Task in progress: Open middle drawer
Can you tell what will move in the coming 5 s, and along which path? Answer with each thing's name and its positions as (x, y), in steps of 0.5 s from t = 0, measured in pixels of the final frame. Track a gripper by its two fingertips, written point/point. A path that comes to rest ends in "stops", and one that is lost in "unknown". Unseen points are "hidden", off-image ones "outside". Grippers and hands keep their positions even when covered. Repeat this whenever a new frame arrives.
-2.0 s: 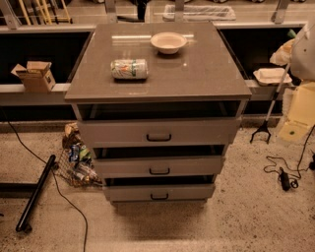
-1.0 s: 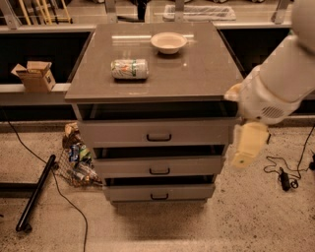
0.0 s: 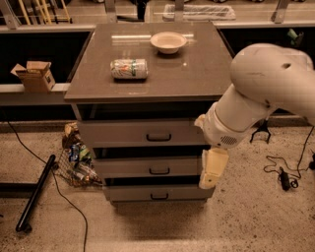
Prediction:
gray drawer with black handle: (159, 162) (159, 162) (159, 162) (159, 162) (159, 162) (159, 162) (159, 162) (159, 162) (159, 164) (159, 165) (159, 169)
robot gripper: (205, 187)/(196, 123) (198, 202)/(186, 144) (190, 213)/(180, 161) (189, 211)/(178, 160) (188, 205)/(178, 160) (190, 198)/(181, 157) (191, 191)/(185, 153) (190, 188)/(185, 156) (190, 184)/(186, 162) (190, 180)/(187, 168) (190, 182)/(188, 175)

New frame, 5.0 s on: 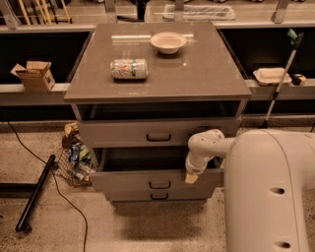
gray drawer with black handle: (159, 169) (159, 170) (159, 170) (159, 170) (159, 170) (159, 170) (159, 170) (159, 171) (159, 175) (159, 178) (159, 178)
robot gripper: (190, 182)/(188, 175) (190, 183)/(188, 175) (190, 183)/(188, 175) (188, 187)/(187, 169) (188, 193)/(186, 161) (190, 199)/(187, 160) (193, 204)/(187, 163) (193, 198)/(188, 172) (193, 197)/(189, 181) (193, 198)/(190, 188) (193, 198)/(190, 188)

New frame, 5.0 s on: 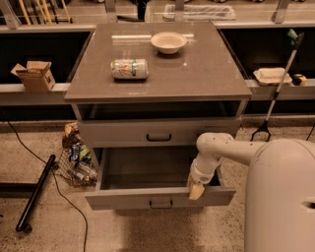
gray drawer with black handle: (159, 178) (159, 178) (159, 178) (159, 178) (159, 178) (160, 178) (160, 179) (160, 184) (160, 188) stops
robot gripper: (193, 198)/(190, 188) (193, 198)/(190, 188) (193, 198)/(188, 185) (196, 207)/(188, 173) (198, 212)/(188, 171) (199, 215)/(189, 178) (197, 217)/(190, 186) (196, 212)/(192, 200) (198, 216)/(194, 205) (199, 217)/(194, 204) (200, 220)/(196, 205)

